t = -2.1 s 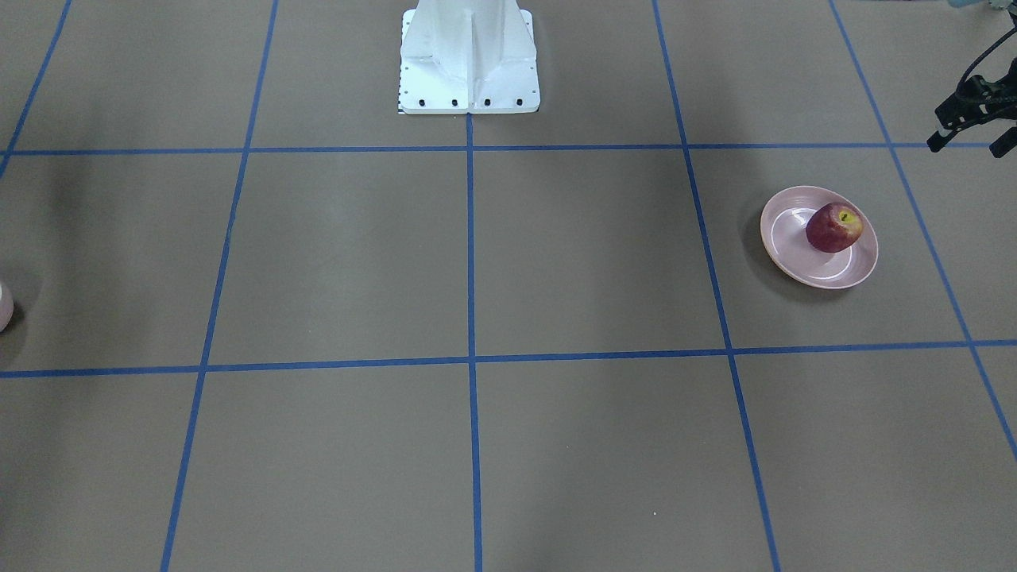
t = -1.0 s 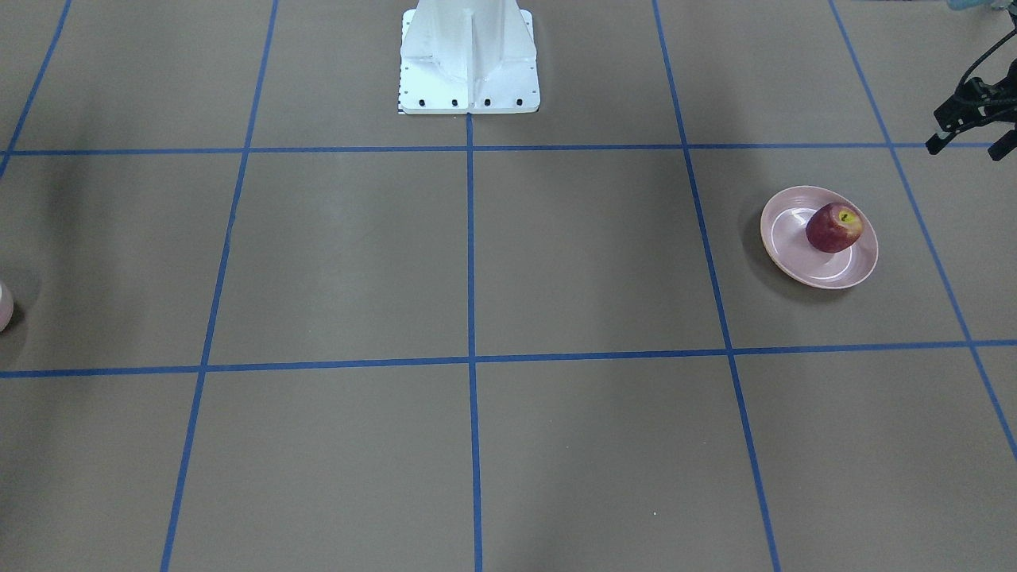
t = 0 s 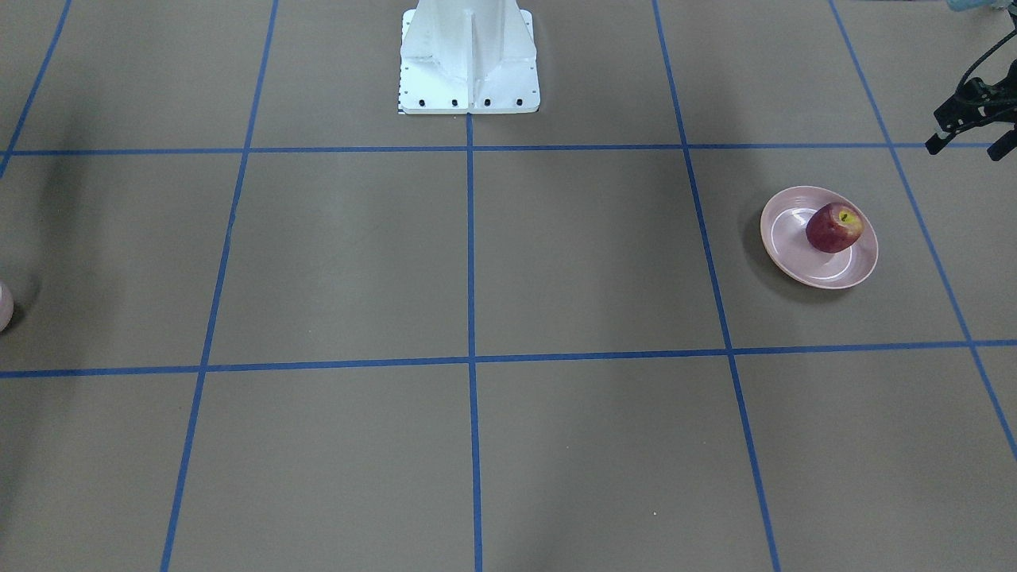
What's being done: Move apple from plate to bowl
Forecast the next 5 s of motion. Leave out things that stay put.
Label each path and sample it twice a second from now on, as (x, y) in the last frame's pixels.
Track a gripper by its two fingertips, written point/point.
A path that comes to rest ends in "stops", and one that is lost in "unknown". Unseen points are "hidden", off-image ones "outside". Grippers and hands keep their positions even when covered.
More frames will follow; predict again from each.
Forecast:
small pink bowl: (0, 308) (0, 308) (0, 308) (0, 308) (0, 308) (0, 308) (78, 303) (168, 298) (259, 292) (423, 298) (460, 306)
robot's right gripper: outside outside outside outside outside outside outside outside (228, 300)/(225, 300) (408, 296)/(405, 296) (434, 304)/(431, 303)

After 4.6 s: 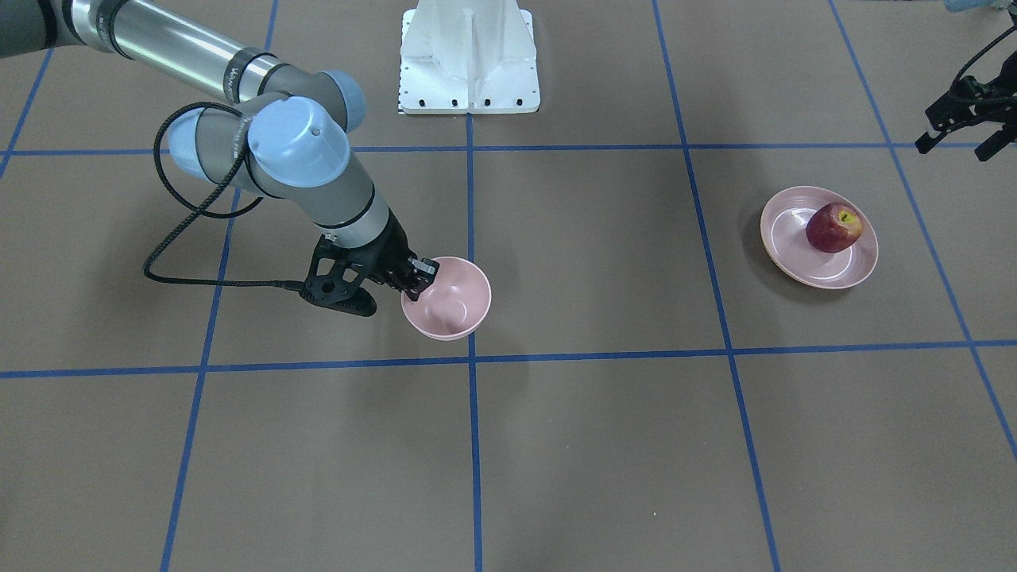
small pink bowl: (447, 299) (462, 307) (466, 311) stops
red apple: (834, 227) (834, 227) (834, 227) (834, 227) (834, 227) (834, 227) (834, 227) (834, 227) (834, 227) (748, 239) (628, 256)
robot's left gripper: (977, 157)/(921, 150) (976, 157)/(920, 149) (976, 157)/(921, 149) (976, 157)/(921, 149) (960, 165)/(904, 160) (910, 190)/(853, 191) (886, 218)/(834, 218) (860, 227)/(811, 227) (855, 228)/(808, 228) (828, 224)/(788, 224) (681, 236)/(639, 242)
robot's right gripper: (417, 300)/(414, 299) (435, 305)/(433, 304) (441, 310)/(438, 309) (454, 312)/(437, 306) (457, 306)/(406, 291) (279, 276)/(226, 273) (231, 272)/(177, 271) (229, 277)/(175, 276) stops

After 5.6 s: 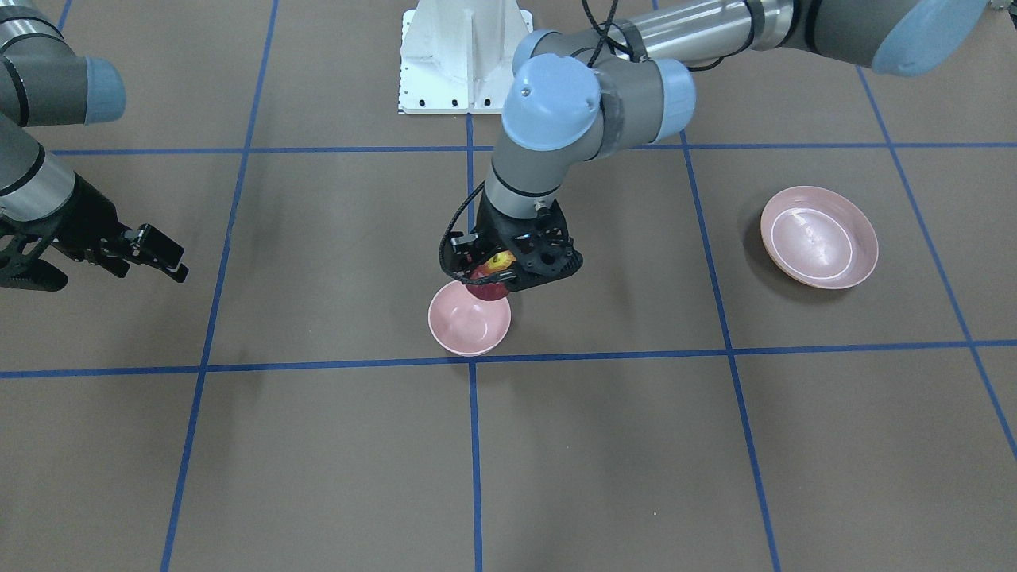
small pink bowl: (469, 316) (469, 316) (469, 316) (469, 316) (469, 320) (469, 333) stops
red apple: (491, 275) (471, 292) (462, 299) (462, 299) (464, 306) (468, 333) (470, 347) stops
robot's left gripper: (518, 263)/(469, 276) (491, 284)/(443, 297) (488, 289)/(441, 301) (489, 290)/(441, 301) (488, 289)/(441, 300) (492, 292)/(437, 305) (519, 263)/(463, 272) (599, 208)/(544, 215) (701, 172)/(643, 174) (806, 175)/(742, 173) (916, 196)/(848, 185)
robot's right gripper: (185, 279)/(130, 275) (181, 278)/(126, 275) (181, 278)/(126, 275) (181, 279)/(126, 275) (182, 279)/(126, 275) (183, 280)/(128, 275) (184, 280)/(128, 276) (182, 280)/(126, 276) (166, 284)/(110, 279) (90, 273)/(31, 272) (5, 243)/outside

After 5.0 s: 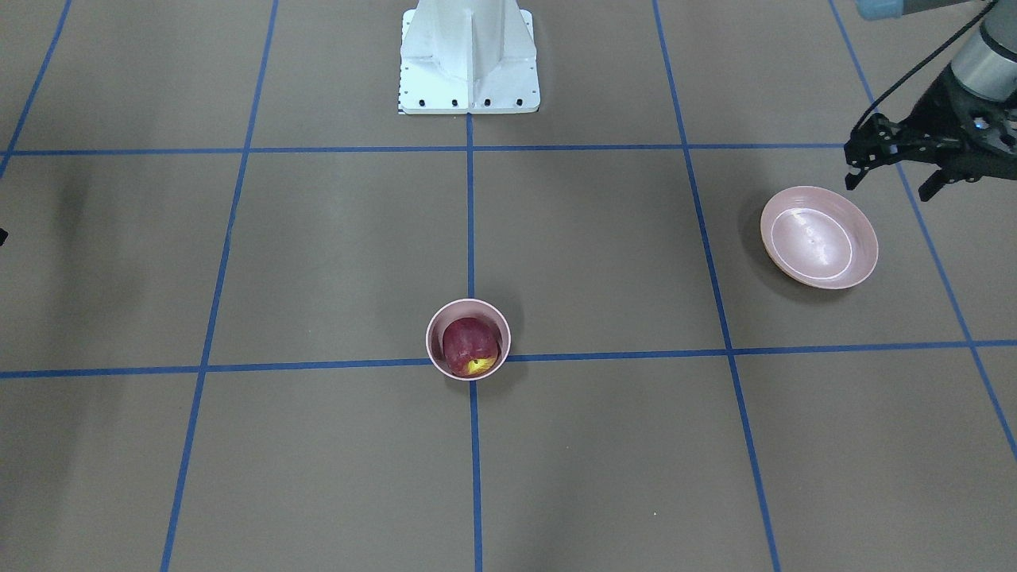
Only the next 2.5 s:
robot's left gripper: (916, 196)/(848, 185) (1006, 206)/(936, 189) outside/(960, 202) outside/(955, 201) stops
robot's right gripper: (5, 243)/outside outside outside outside stops

